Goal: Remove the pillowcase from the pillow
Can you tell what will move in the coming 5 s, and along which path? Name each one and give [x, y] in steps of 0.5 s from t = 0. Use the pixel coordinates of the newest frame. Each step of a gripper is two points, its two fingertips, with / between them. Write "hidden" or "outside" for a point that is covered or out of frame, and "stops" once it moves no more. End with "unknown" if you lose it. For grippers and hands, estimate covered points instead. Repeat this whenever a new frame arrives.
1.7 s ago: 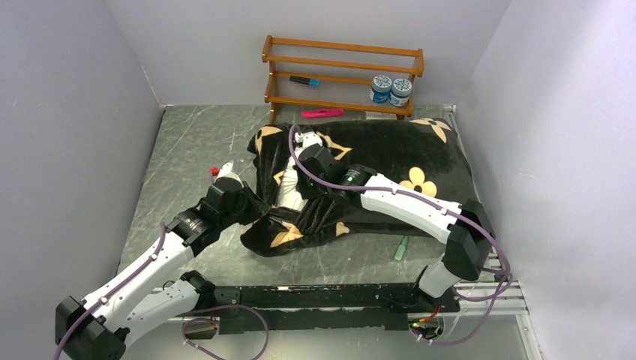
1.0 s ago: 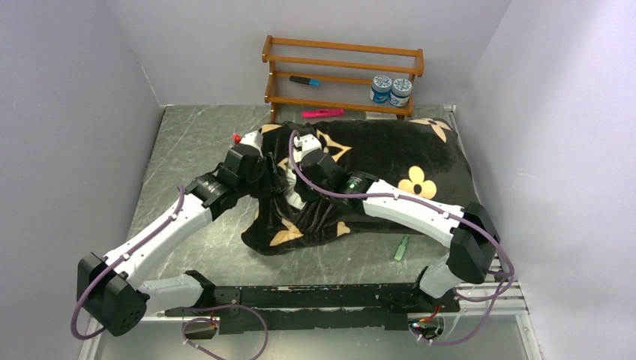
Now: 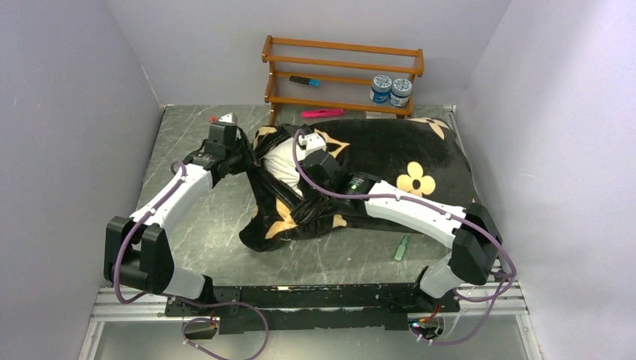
robot's left gripper: [247, 165]/[256, 162] [246, 173]/[255, 169] [248, 179]/[265, 171] [272, 197]/[292, 186] [273, 208]/[292, 196] [270, 220]/[283, 212] [270, 224]/[282, 216] [279, 203]/[298, 189] [276, 211]/[294, 201] [275, 222]/[285, 215] [284, 225]/[288, 222]

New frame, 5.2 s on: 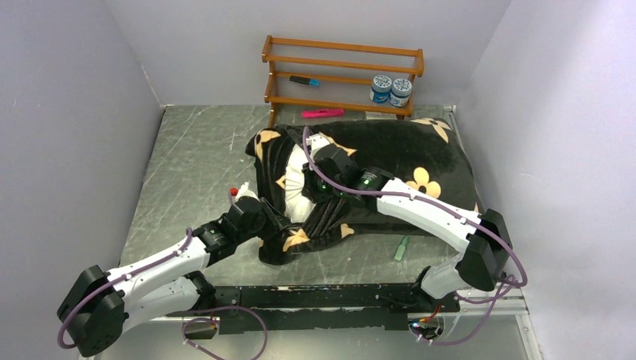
white pillow: [374, 182] [373, 184] [373, 185] [373, 185] [373, 185] [372, 186] [371, 182] [372, 175] [374, 171] [377, 170] [379, 170]
robot's left gripper: [290, 224]/[292, 223] [292, 228]/[293, 227] [293, 228]/[295, 227] [293, 229]/[294, 228] [293, 229]/[294, 228] [293, 230]/[294, 229] [292, 222]/[293, 221] [290, 209]/[291, 208] [291, 204]/[292, 204] [292, 206]/[293, 205] [293, 211]/[294, 210]
robot's right gripper: [304, 192]/[305, 191] [296, 208]/[305, 204] [298, 227]/[316, 222] [295, 226]/[316, 221] [290, 225]/[316, 219] [304, 222]/[309, 221] [299, 210]/[300, 209] [296, 189]/[297, 188] [306, 171]/[307, 171] [318, 158]/[318, 158] [325, 160]/[325, 160]

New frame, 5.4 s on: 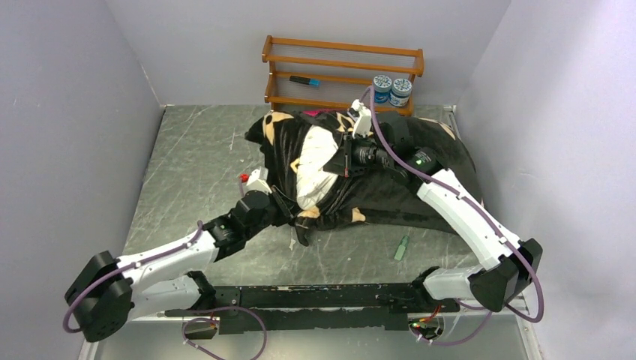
black flower-patterned pillowcase: [369, 173] [370, 178] [372, 179] [373, 179] [373, 179] [373, 179] [375, 178] [375, 179] [376, 181] [380, 185] [383, 187]
white pillow: [381, 171] [377, 177] [377, 178] [377, 178] [377, 178] [378, 178] [381, 176] [382, 177] [382, 179] [383, 183] [383, 185]
robot's left gripper: [301, 207]/[302, 207] [304, 218]/[305, 217] [304, 216]/[305, 216] [304, 216]/[305, 216] [304, 217]/[305, 217] [303, 218]/[303, 217] [304, 213]/[304, 212] [297, 213]/[297, 213] [279, 211]/[291, 206] [258, 182]/[280, 178] [269, 174]/[291, 175]
robot's right gripper: [325, 167]/[326, 167] [306, 191]/[314, 184] [291, 221]/[302, 192] [297, 229]/[302, 194] [299, 225]/[302, 196] [306, 206]/[306, 206] [323, 189]/[324, 188] [328, 186]/[328, 186] [324, 209]/[324, 208] [322, 222]/[322, 221] [322, 221]/[322, 221]

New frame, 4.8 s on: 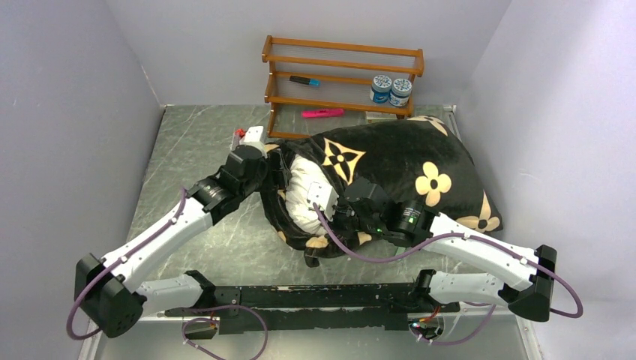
robot's left gripper: [268, 175]/[290, 174] [257, 170]/[277, 170] [263, 179]/[272, 178] [275, 184]/[276, 184] [275, 186]/[275, 186] [274, 187]/[275, 187] [274, 190]/[274, 189] [270, 186]/[270, 186] [270, 175]/[271, 174] [270, 171]/[270, 171] [264, 165]/[270, 164]
robot's right gripper: [322, 222]/[322, 221] [322, 218]/[323, 217] [322, 217]/[322, 217] [299, 211]/[307, 190] [269, 205]/[282, 180] [277, 199]/[294, 174] [290, 198]/[296, 189] [299, 195]/[300, 194] [312, 189]/[312, 188] [317, 192]/[317, 191] [315, 194]/[316, 193]

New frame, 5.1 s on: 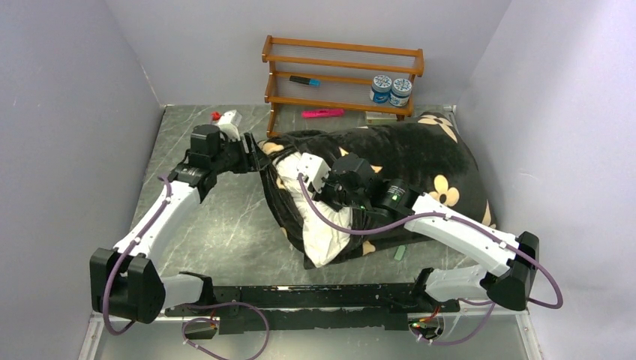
robot's left gripper: [255, 159]/[269, 158] [254, 144]/[273, 152] [268, 169]/[290, 176] [273, 175]/[295, 179] [277, 177]/[299, 181] [254, 176]/[272, 175] [276, 185]/[280, 185] [282, 183]/[282, 183] [281, 186]/[282, 186] stops
robot's right gripper: [316, 195]/[316, 194] [319, 208]/[320, 207] [318, 207]/[318, 206] [318, 205]/[319, 204] [319, 203]/[319, 202] [321, 197]/[322, 196] [322, 199]/[322, 199] [306, 196]/[315, 178] [280, 212]/[291, 185] [290, 209]/[301, 183] [302, 196]/[303, 195]

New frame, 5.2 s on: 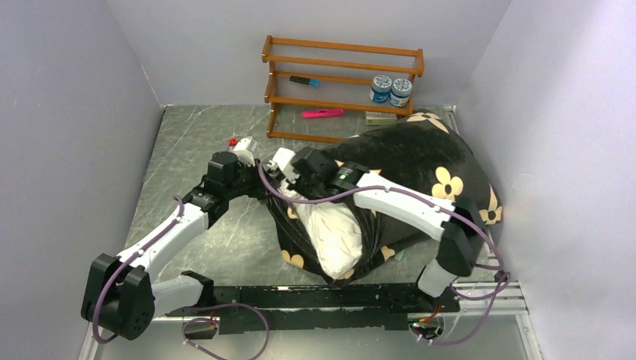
black flower-patterned pillowcase: [387, 194] [391, 190] [394, 190] [396, 189] [397, 189] [397, 189] [397, 189] [397, 188] [398, 187] stops
white pillow: [390, 193] [393, 190] [396, 190] [399, 189] [400, 189] [400, 189] [400, 189] [399, 188] [397, 187] [396, 185] [396, 181]
robot's left gripper: [277, 183]/[278, 183] [283, 168]/[283, 168] [280, 166]/[287, 167] [270, 175]/[279, 175] [272, 157]/[293, 156] [303, 161]/[316, 162] [301, 165]/[313, 166] [296, 163]/[298, 164] [288, 161]/[288, 161] [288, 174]/[288, 174] [311, 165]/[311, 165]
robot's right gripper: [308, 190]/[309, 189] [324, 173]/[325, 173] [330, 171]/[331, 170] [337, 168]/[337, 167] [335, 169]/[336, 168] [334, 169]/[334, 168] [334, 169]/[335, 168] [335, 168]/[335, 167] [337, 163]/[338, 163] [341, 161]/[342, 160] [334, 143]/[335, 142]

